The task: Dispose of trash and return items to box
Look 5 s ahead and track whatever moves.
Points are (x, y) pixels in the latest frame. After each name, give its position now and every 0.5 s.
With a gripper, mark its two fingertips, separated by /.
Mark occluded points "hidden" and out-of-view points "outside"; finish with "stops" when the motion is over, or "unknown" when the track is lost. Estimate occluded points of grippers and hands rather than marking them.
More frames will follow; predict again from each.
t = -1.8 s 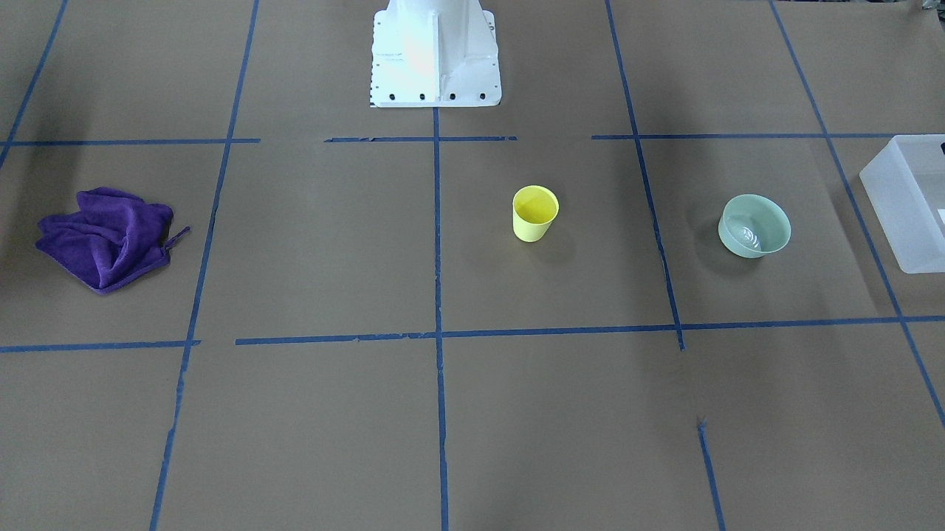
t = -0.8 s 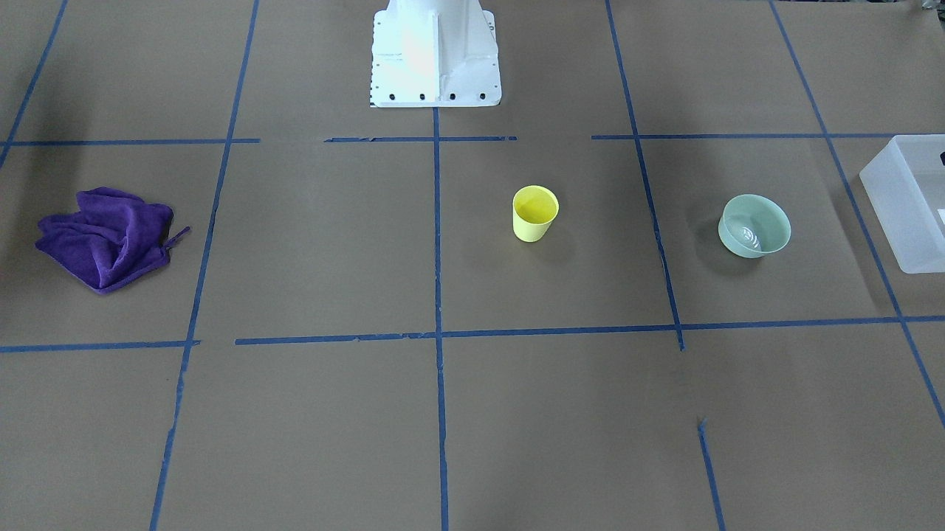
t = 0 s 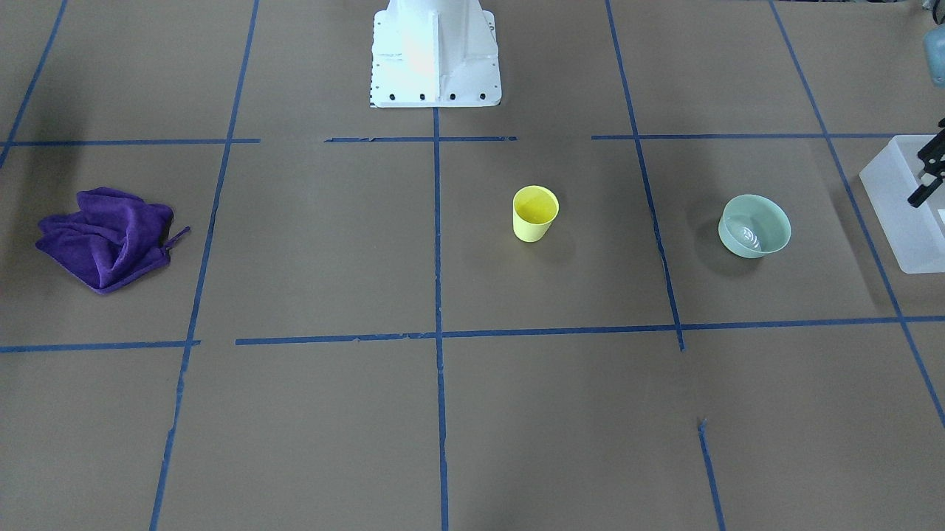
robot's left gripper: outside/(913, 209) (792, 252)/(735, 225) (637, 204)/(585, 195) (580, 201)/(542, 203) (567, 204)/(544, 206) (566, 198)/(564, 198) (731, 217)/(730, 216) outside outside outside outside

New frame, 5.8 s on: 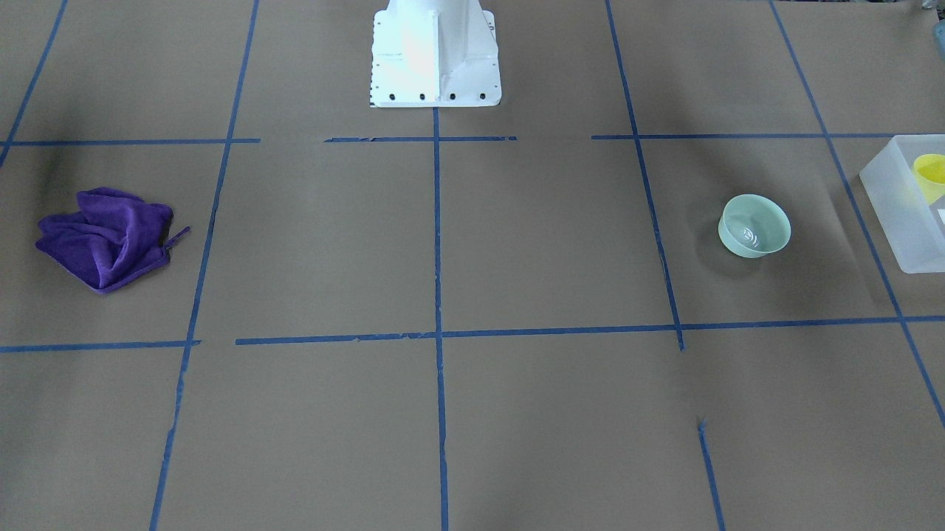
purple cloth: (108, 239) (108, 239) (108, 239) (93, 243) (64, 249) (36, 256) hidden hidden hidden hidden hidden
robot's left gripper: outside outside outside outside outside outside outside outside outside outside/(884, 235) (853, 243)/(806, 230)
robot's right gripper: outside (16, 194)/outside (103, 213)/(44, 225) (157, 228)/(103, 239) (141, 235)/(126, 240) (65, 249)/(61, 250) outside outside outside outside (8, 200)/outside

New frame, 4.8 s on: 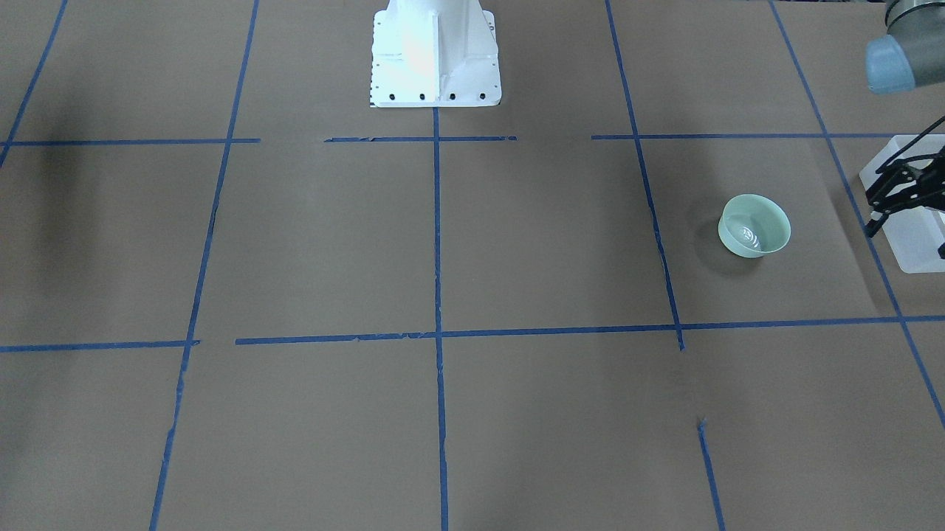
pale green bowl: (754, 226) (754, 226) (755, 224) (767, 205) (779, 186) (865, 178) hidden hidden hidden hidden hidden
robot's left gripper: (884, 256)/(827, 239) (812, 236)/(782, 229) (793, 236)/(769, 230) (769, 228)/(768, 227) (784, 199)/(783, 198) (906, 196)/(905, 195) outside outside outside outside outside
robot's right gripper: outside (23, 203)/outside (23, 205)/outside (23, 205)/outside (23, 204)/outside (23, 204)/outside (23, 205)/outside (22, 208)/outside stops

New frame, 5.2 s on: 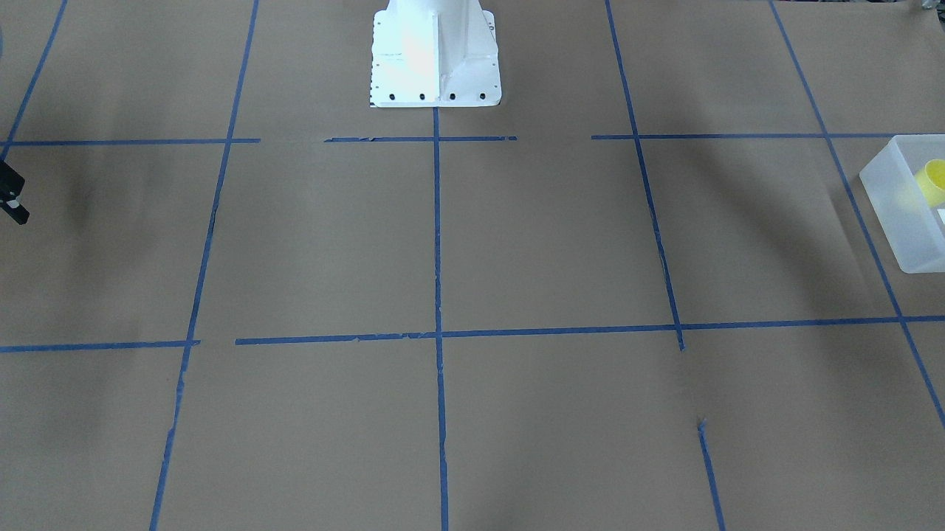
robot's right gripper: (21, 215)/outside (21, 215)/outside (20, 214)/outside outside outside outside outside outside outside stops

